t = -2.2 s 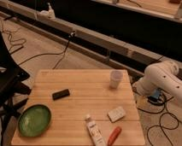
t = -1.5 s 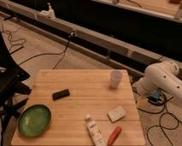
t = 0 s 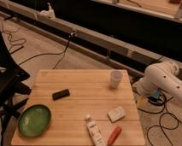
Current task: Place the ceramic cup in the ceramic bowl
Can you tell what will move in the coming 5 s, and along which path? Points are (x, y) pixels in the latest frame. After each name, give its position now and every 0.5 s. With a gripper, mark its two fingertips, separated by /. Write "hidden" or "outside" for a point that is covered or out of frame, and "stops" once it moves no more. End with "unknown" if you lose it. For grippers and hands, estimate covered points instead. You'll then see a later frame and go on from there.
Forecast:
translucent white cup: (116, 79) (116, 79) (116, 79) (116, 79) (116, 79) (116, 79) (115, 80) (112, 81) (106, 82) (93, 88) (81, 95)
robot's right gripper: (137, 109)/(133, 88) (134, 102)/(130, 84) (120, 98)/(115, 81) (120, 98)/(115, 81) (119, 94)/(115, 77) (119, 96)/(114, 80) (115, 94)/(112, 85) (114, 88)/(113, 87) (109, 87)/(108, 86) (98, 94)/(97, 93) (83, 103)/(83, 102)

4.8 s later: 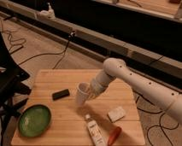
translucent white cup: (82, 94) (79, 96) (77, 93) (63, 92) (43, 104) (32, 113) (30, 114) (29, 114) (30, 113) (33, 111) (34, 112)
robot's right gripper: (87, 101)/(86, 99) (84, 103)/(83, 102) (84, 100)/(83, 99) (70, 99)/(69, 98) (52, 110)/(51, 110) (40, 120)/(39, 120) (42, 119)/(41, 118) (38, 118)/(37, 118) (37, 119)/(35, 119) (44, 117)/(34, 114) (49, 117)/(30, 112)

